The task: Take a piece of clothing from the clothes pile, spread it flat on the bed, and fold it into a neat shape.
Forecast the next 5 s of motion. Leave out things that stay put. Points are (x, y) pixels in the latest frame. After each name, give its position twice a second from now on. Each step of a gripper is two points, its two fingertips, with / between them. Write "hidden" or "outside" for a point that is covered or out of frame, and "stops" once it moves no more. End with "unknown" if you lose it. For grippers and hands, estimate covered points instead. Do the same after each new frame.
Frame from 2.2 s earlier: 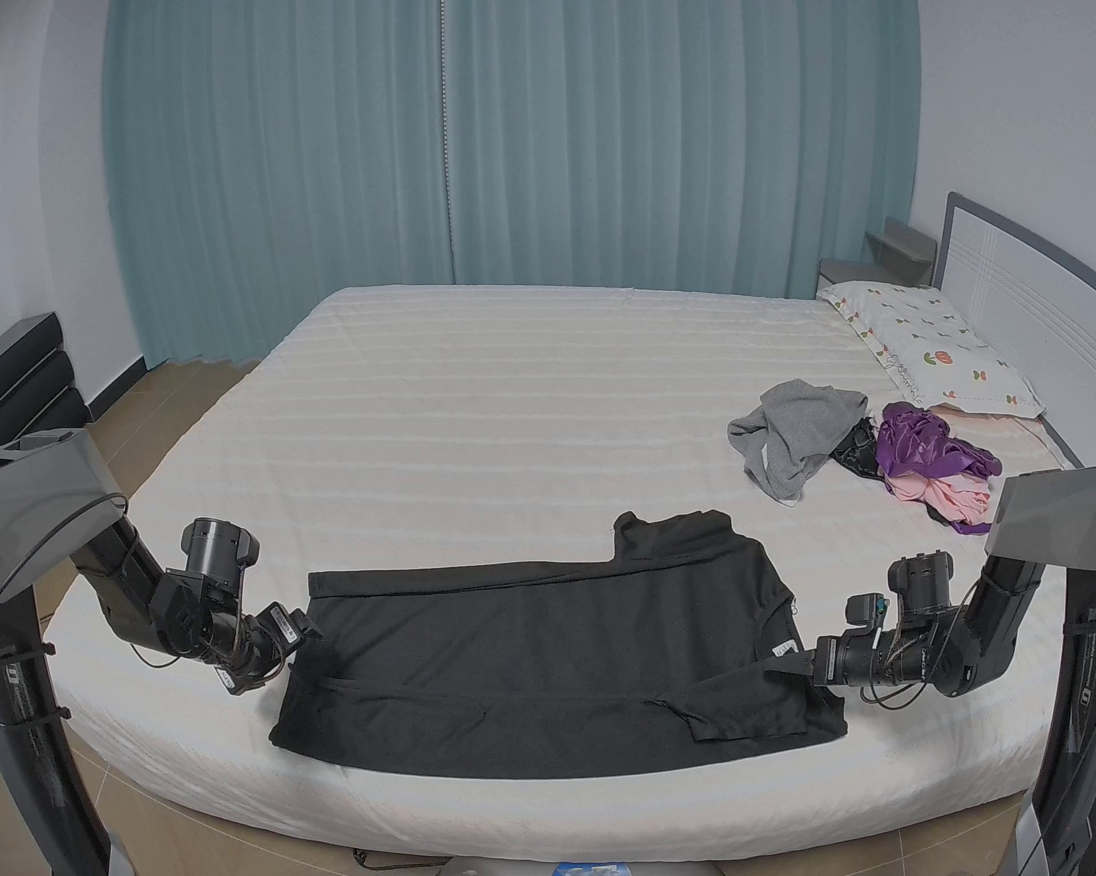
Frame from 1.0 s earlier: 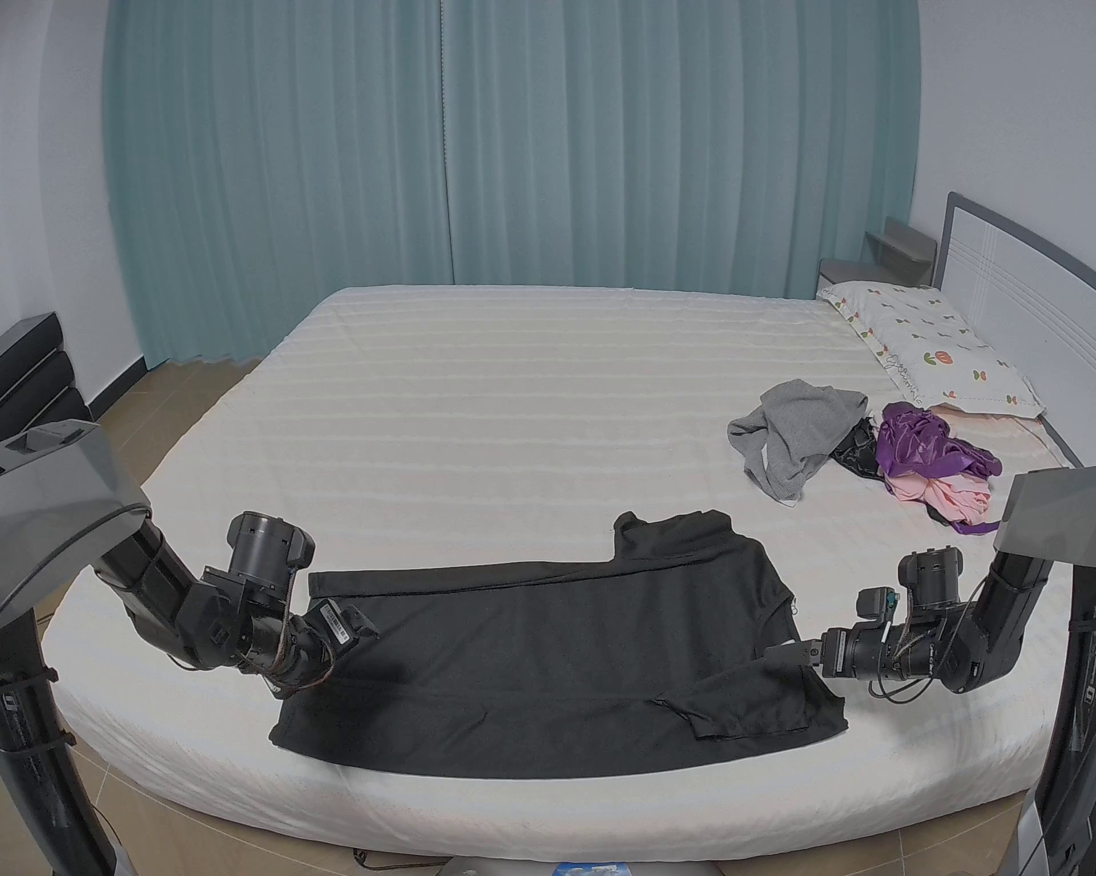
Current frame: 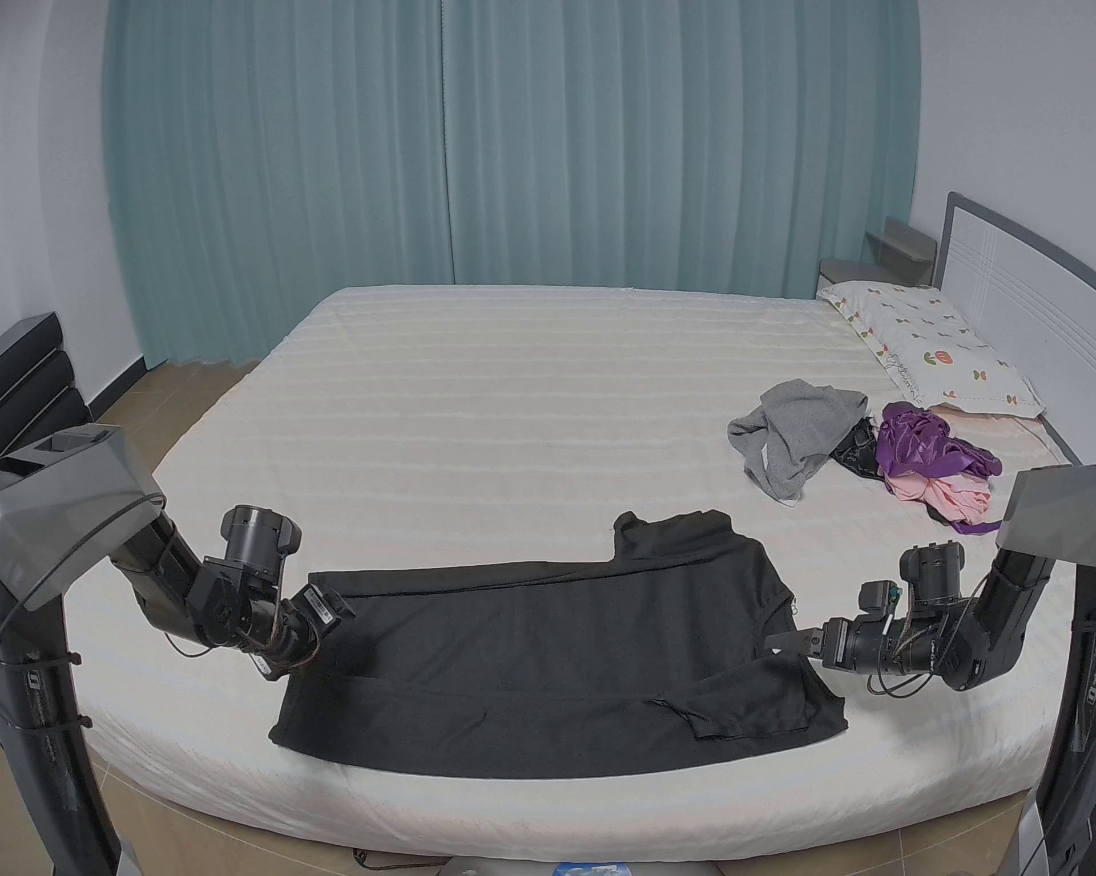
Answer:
robot's left gripper: (295, 665)/(349, 617) (275, 648)/(322, 592) (295, 597)/(341, 544) (343, 591)/(390, 546) (341, 563)/(387, 519) (313, 526)/(346, 475) (311, 561)/(350, 514) (309, 577)/(350, 531) (328, 552)/(331, 549) (315, 542)/(317, 540) (308, 550)/(311, 547)
robot's right gripper: (768, 643)/(810, 653) (790, 601)/(824, 634) (789, 598)/(823, 633) (786, 602)/(821, 637) (780, 605)/(816, 639) (777, 605)/(813, 638) (777, 607)/(813, 640) (777, 609)/(813, 642) (773, 604)/(811, 636) (759, 555)/(800, 587) (727, 518)/(771, 549)

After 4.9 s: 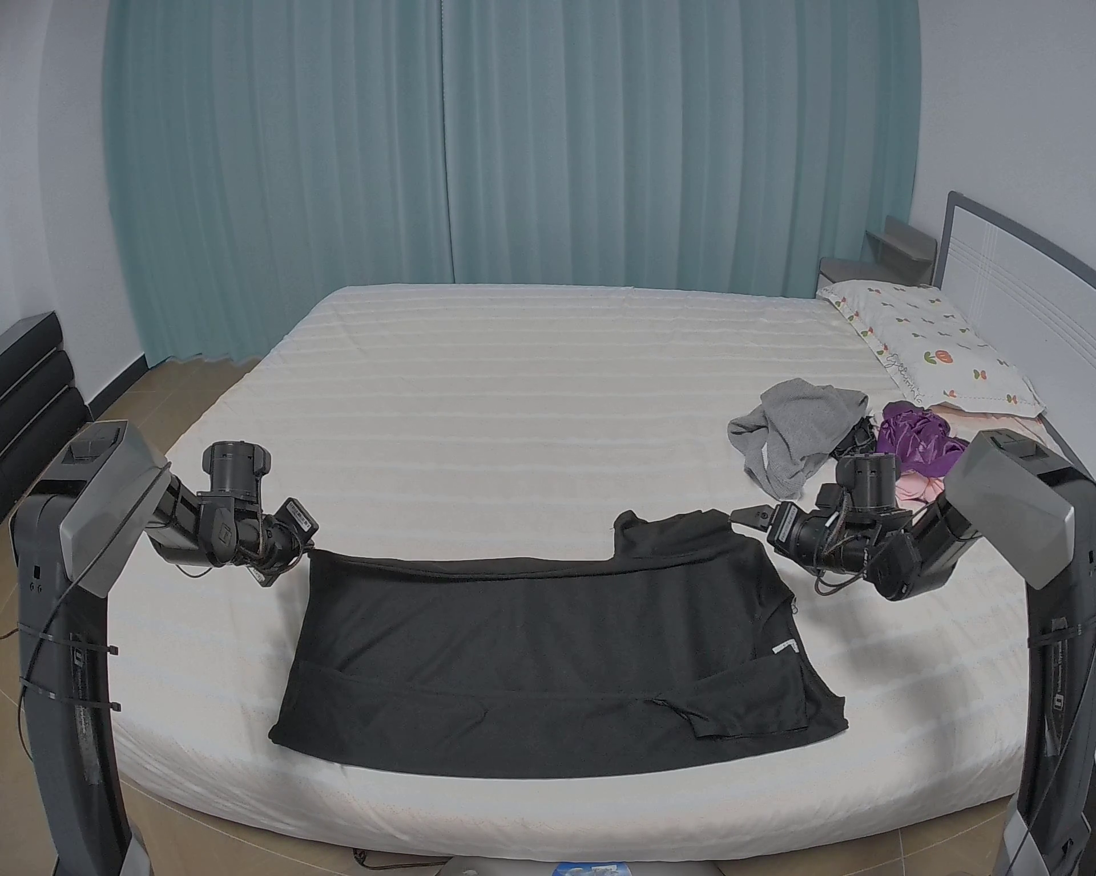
robot's left gripper: (309, 548)/(311, 546) (310, 554)/(312, 551) (312, 553)/(315, 550) (312, 552)/(315, 549) (308, 545)/(311, 542) (296, 569)/(332, 517) (305, 566)/(343, 513) (346, 586)/(391, 538) (348, 573)/(394, 528) (322, 528)/(351, 472) (303, 543)/(335, 492)
robot's right gripper: (733, 519)/(776, 550) (721, 521)/(766, 551) (725, 526)/(762, 554) (754, 526)/(756, 528) (758, 523)/(760, 525) (756, 531)/(759, 533) stops

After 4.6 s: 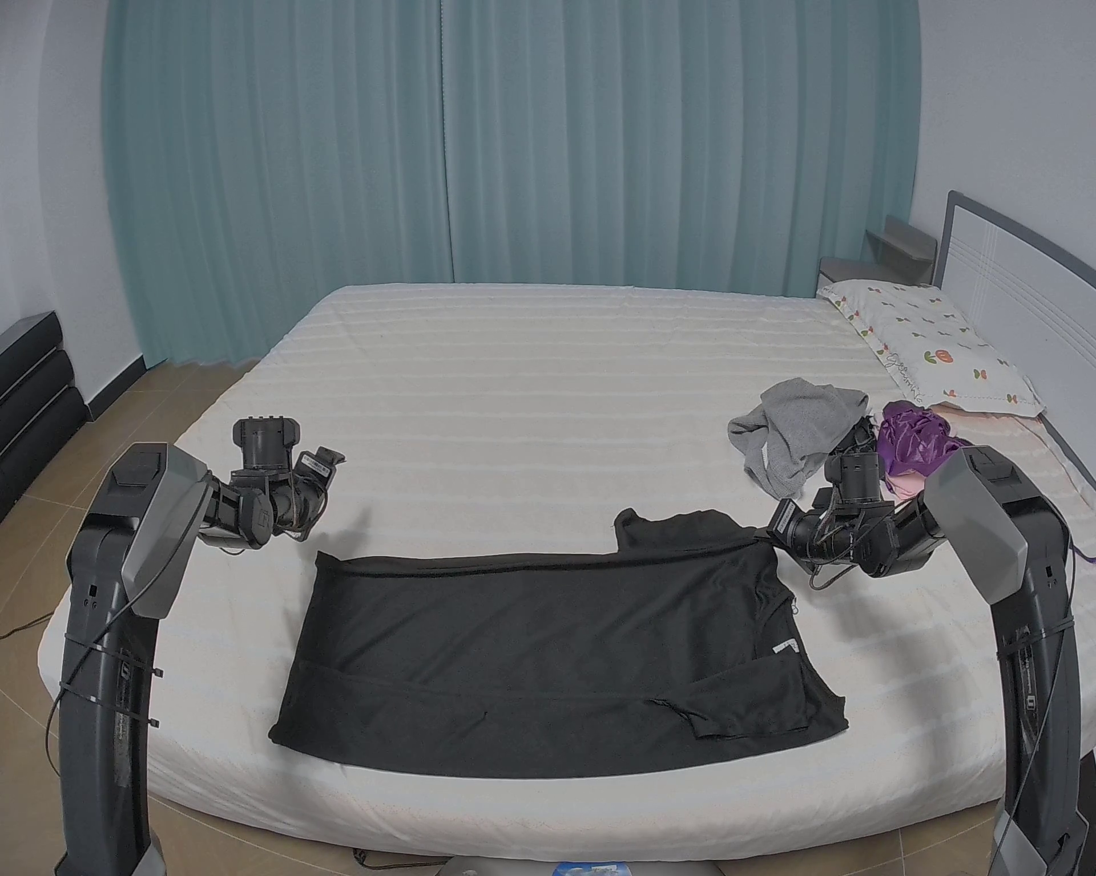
robot's left gripper: (314, 519)/(339, 462) (302, 553)/(339, 507) (313, 570)/(359, 546) (323, 561)/(352, 546) (326, 540)/(328, 538) (312, 523)/(314, 521) (302, 526)/(305, 523) (299, 530)/(301, 528) (292, 544)/(294, 542) (287, 582)/(290, 580) (292, 628)/(295, 626)
robot's right gripper: (759, 536)/(761, 538) (758, 537)/(760, 539) (757, 537)/(759, 539) (756, 537)/(758, 539) (759, 535)/(762, 537) (768, 523)/(770, 525) (769, 523)/(771, 525) (770, 525)/(773, 526) (774, 540)/(775, 542) (786, 573)/(787, 574) (790, 625)/(792, 625)

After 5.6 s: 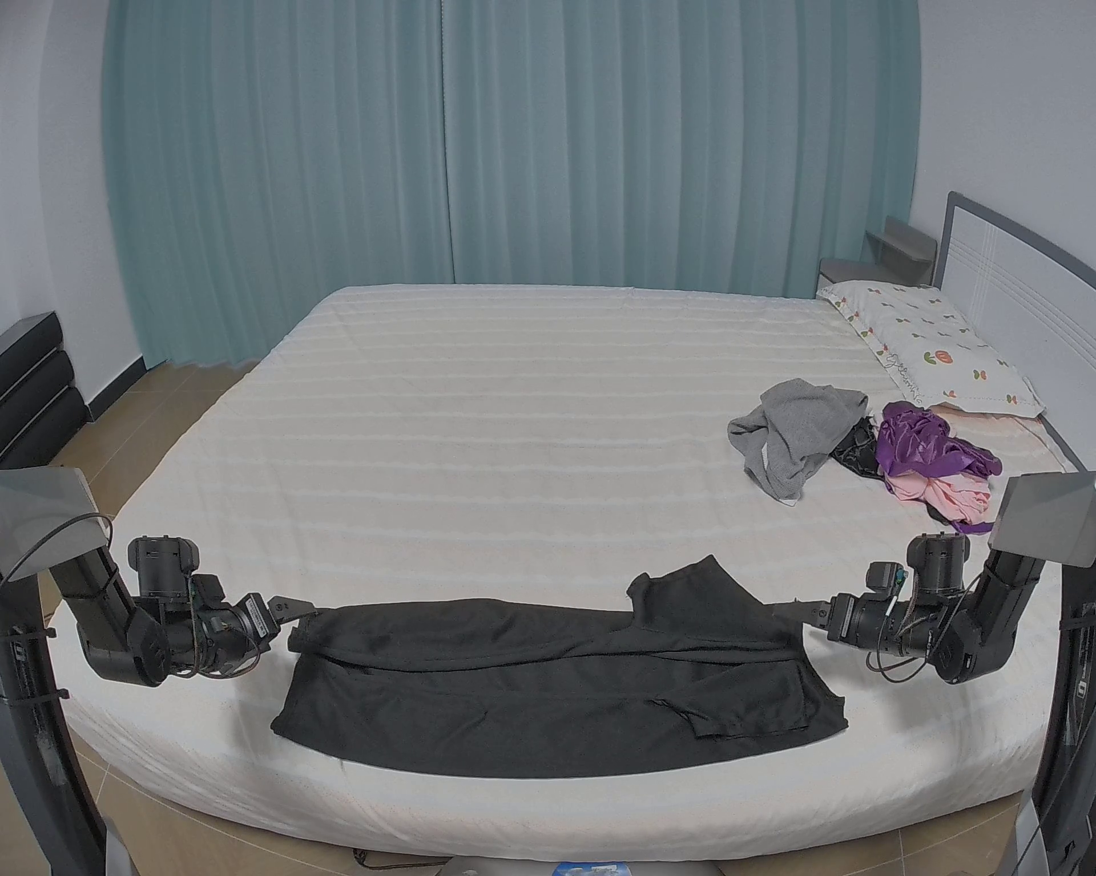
robot's left gripper: (268, 646)/(313, 611) (271, 638)/(308, 590) (272, 643)/(308, 594) (270, 643)/(307, 596) (274, 654)/(313, 608) (286, 650)/(331, 607) (305, 630)/(308, 628) (287, 611)/(289, 608) stops
robot's right gripper: (777, 610)/(814, 623) (747, 602)/(790, 619) (731, 603)/(773, 618) (761, 621)/(764, 622) (785, 636)/(788, 637) (795, 651)/(797, 652) (797, 648)/(799, 649) (799, 653)/(801, 654) (767, 628)/(816, 668) (756, 623)/(806, 670) (756, 636)/(809, 682)

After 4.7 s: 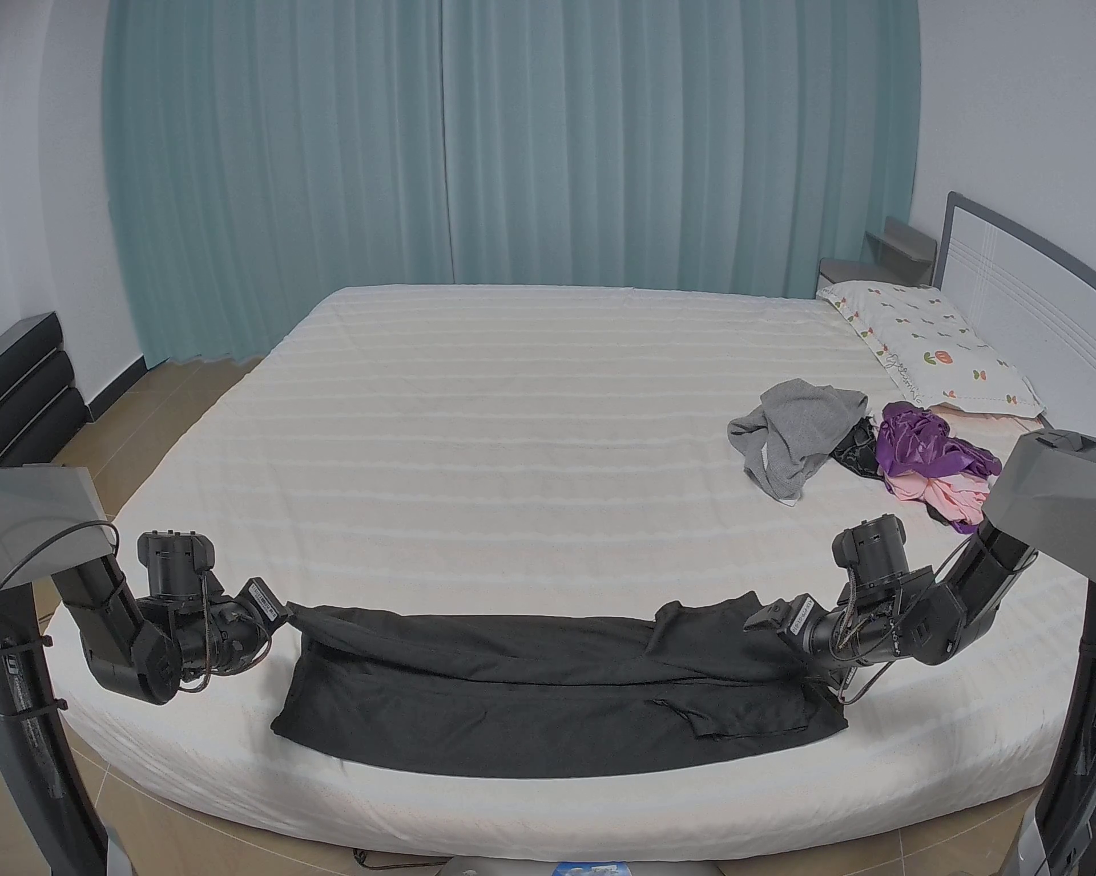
black T-shirt: (563, 686) (563, 686) (563, 686) (563, 686) (560, 660) (556, 649) (553, 651) (559, 671) (562, 678) stops
robot's left gripper: (287, 617)/(290, 614) (287, 617)/(290, 615) (287, 618)/(290, 615) (287, 617)/(289, 615) (285, 566)/(287, 563) (285, 539)/(287, 536) (286, 541)/(288, 538) (287, 584)/(289, 582) (289, 633)/(291, 631) (287, 647)/(289, 644) (268, 672)/(315, 634)
robot's right gripper: (750, 627)/(801, 674) (757, 639)/(809, 685) (774, 661)/(786, 671) (782, 645)/(784, 648) (777, 537)/(779, 540) (776, 518)/(778, 521) (770, 526)/(772, 529) (776, 570)/(778, 572) (782, 623)/(785, 625) (786, 639)/(789, 641) (763, 629)/(807, 659)

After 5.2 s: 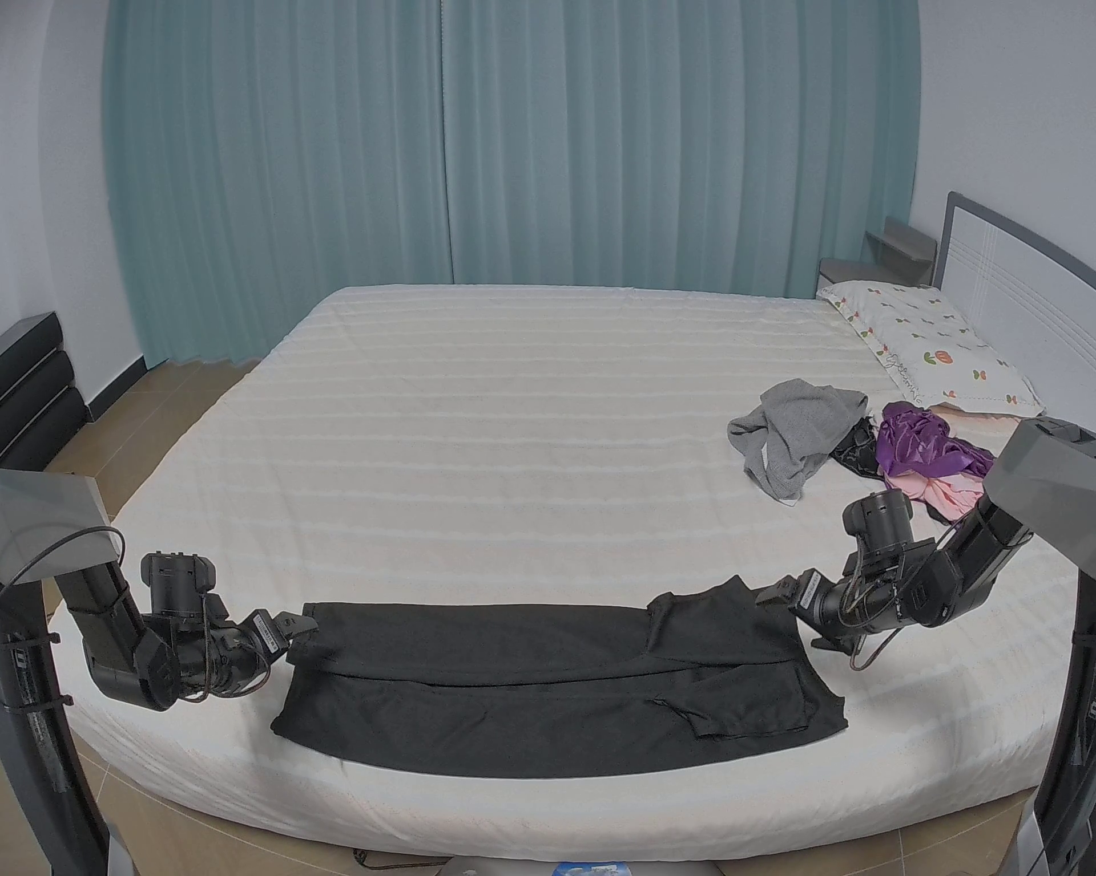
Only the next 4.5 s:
black T-shirt: (565, 683) (565, 683) (565, 683) (565, 681) (565, 681) (565, 681) (565, 681) (565, 674) (567, 642) (567, 632)
robot's left gripper: (267, 667)/(314, 627) (275, 616)/(320, 574) (306, 609)/(335, 585) (304, 595)/(307, 593) (304, 598)/(307, 596) (305, 600)/(307, 597) (284, 618)/(327, 575) (278, 646)/(319, 594) (276, 684)/(321, 634) (288, 682)/(340, 639)
robot's right gripper: (762, 604)/(815, 643) (761, 567)/(809, 605) (762, 564)/(806, 603) (759, 562)/(803, 602) (762, 574)/(789, 598) (784, 584)/(787, 586) (770, 565)/(813, 605) (794, 596)/(835, 641) (802, 614)/(841, 660) (791, 634)/(833, 677)

